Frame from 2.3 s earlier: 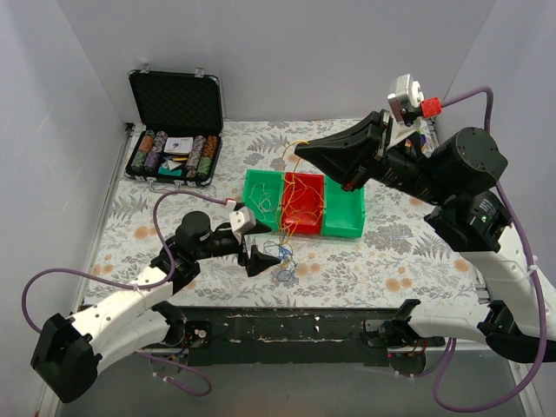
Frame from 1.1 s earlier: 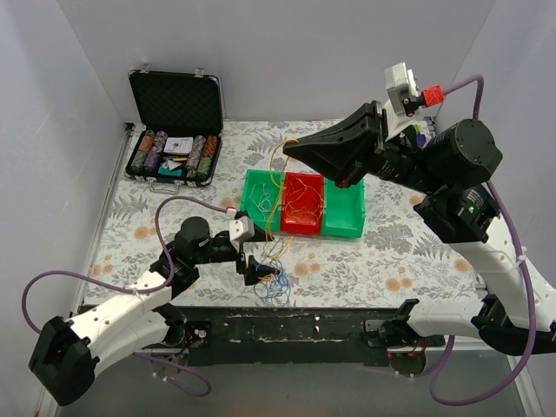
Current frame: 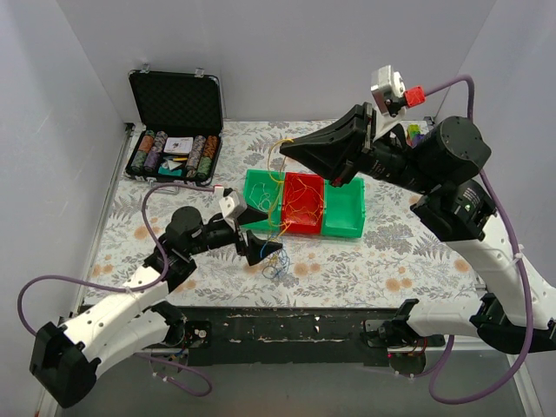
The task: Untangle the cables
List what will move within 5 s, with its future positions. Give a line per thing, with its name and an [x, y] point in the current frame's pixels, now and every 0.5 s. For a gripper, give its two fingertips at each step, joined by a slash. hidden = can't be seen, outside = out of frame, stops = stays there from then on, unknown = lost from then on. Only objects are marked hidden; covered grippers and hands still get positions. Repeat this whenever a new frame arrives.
yellow cable: [278, 198] [276, 195] [284, 181] [296, 182] [283, 182] [276, 167] [310, 170] [290, 173] [290, 172] [306, 159] [303, 182]
blue cable: [275, 262] [280, 266] [283, 254] [297, 270] [286, 271] [285, 264] [280, 276] [278, 268] stops
blue cable: [276, 265] [283, 273] [284, 263] [292, 281] [288, 285] [282, 285] stops
white cable: [274, 269] [282, 279] [281, 271] [278, 302] [277, 307] stops
robot's left gripper: [269, 216]/[282, 245] [281, 240]/[287, 260] [274, 254]/[277, 266] [263, 248]/[272, 280] [277, 224]/[287, 256] [277, 247]/[277, 249] [264, 257]/[265, 259] [265, 242]/[265, 244] [260, 242]/[261, 244] stops
robot's right gripper: [280, 145]/[280, 145] [274, 135]/[274, 135] [297, 105]/[297, 105] [318, 94]/[318, 94] [298, 109]/[298, 109] [301, 103]/[301, 103] [333, 82]/[333, 82] [291, 111]/[291, 111] [307, 104]/[307, 104] [314, 110]/[314, 110] [316, 143]/[316, 143]

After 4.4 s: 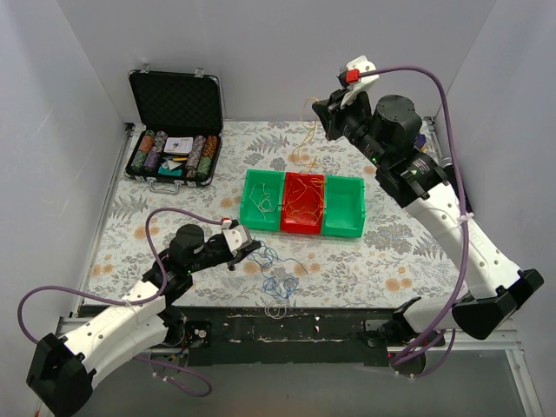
yellow cable: [307, 155] [303, 177] [300, 197] [303, 202] stops
blue cable: [276, 265] [276, 265] [276, 265] [276, 261] [276, 251] [276, 248] [275, 231] [275, 216] [275, 205] [273, 200] [276, 190]
blue cable: [280, 286] [280, 286] [280, 286] [280, 285] [279, 281] [279, 280] [280, 276] [281, 265] [281, 245] [280, 245] [277, 249]
white cable: [276, 308] [276, 308] [276, 308] [276, 308] [276, 308] [276, 307] [276, 306] [276, 294] [275, 260] [275, 248] [274, 250]
robot's left gripper: [260, 243]/[261, 245] [260, 242]/[261, 244] [259, 241]/[260, 243] [260, 234]/[261, 236] [263, 222]/[264, 224] [264, 224]/[265, 226] [264, 223]/[265, 226] [259, 218]/[271, 246] [263, 214]/[276, 243] [269, 217]/[277, 236] [272, 230]/[273, 232]
robot's right gripper: [314, 104]/[314, 104] [318, 134]/[318, 134] [310, 178]/[310, 178] [294, 177]/[314, 165] [280, 213]/[287, 189] [260, 228]/[265, 211] [258, 218]/[258, 218] [270, 157]/[270, 157] [274, 157]/[274, 157] [269, 165]/[269, 165] [271, 161]/[271, 161]

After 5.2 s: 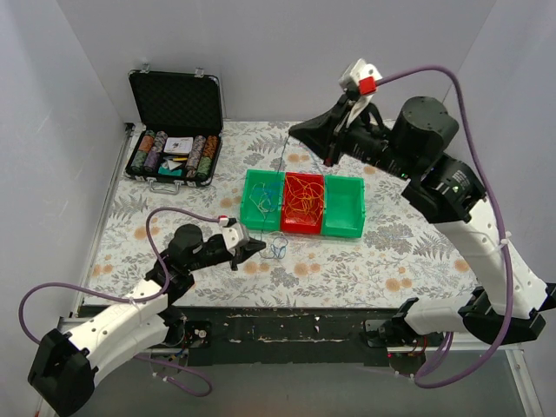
blue cable: [280, 182] [345, 135] [342, 173] [342, 192] [341, 200] [340, 206] stops
blue cable: [276, 246] [268, 247] [273, 247] [263, 254] [263, 254] [264, 254] [265, 248] [266, 241] [266, 237] [266, 213] [266, 186]
white cable: [273, 248] [265, 248] [266, 250] [261, 254] [261, 254] [261, 254] [261, 250] [261, 244] [261, 242] [260, 234] [258, 226]
robot's left gripper: [266, 244]/[266, 246] [257, 260]/[257, 262] [262, 248]/[263, 250] [264, 243]/[265, 245] [264, 240]/[265, 243] [265, 241]/[265, 243] [266, 235]/[267, 237] [265, 226]/[266, 228] [265, 220]/[266, 223] [264, 218]/[266, 223] [255, 214]/[270, 246]
robot's right gripper: [290, 128]/[290, 128] [343, 91]/[343, 91] [339, 144]/[339, 144] [350, 160]/[350, 160] [344, 175]/[344, 175] [337, 177]/[348, 175] [315, 179]/[324, 168] [284, 218]/[284, 205] [258, 222]/[259, 214] [250, 205]/[250, 205] [250, 180]/[250, 180]

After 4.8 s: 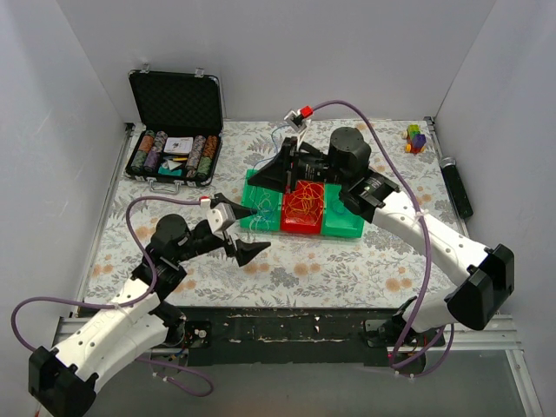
blue cable: [266, 185] [266, 189] [266, 178] [304, 144] [342, 109] [337, 165] [339, 178] [344, 189] [344, 201] [343, 208] [342, 214]
white cable: [257, 224] [260, 231] [255, 224] [253, 232] [251, 240] [250, 214] [258, 194] [262, 198] stops
robot's left gripper: [257, 211]/[271, 242] [254, 227]/[268, 257] [259, 234]/[269, 256] [261, 241]/[262, 243] [258, 251]/[259, 253] [262, 227]/[262, 229] [268, 201]/[269, 203] [271, 186]/[272, 188] [267, 187]/[268, 189] [263, 180]/[274, 190] [259, 166]/[277, 179]
robot's right gripper: [248, 180]/[248, 180] [251, 182]/[251, 182] [248, 180]/[248, 180] [257, 147]/[257, 147] [318, 94]/[318, 94] [328, 136]/[328, 136] [340, 141]/[340, 141] [349, 157]/[349, 157] [345, 183]/[345, 183] [336, 196]/[341, 196] [335, 173]/[348, 174]

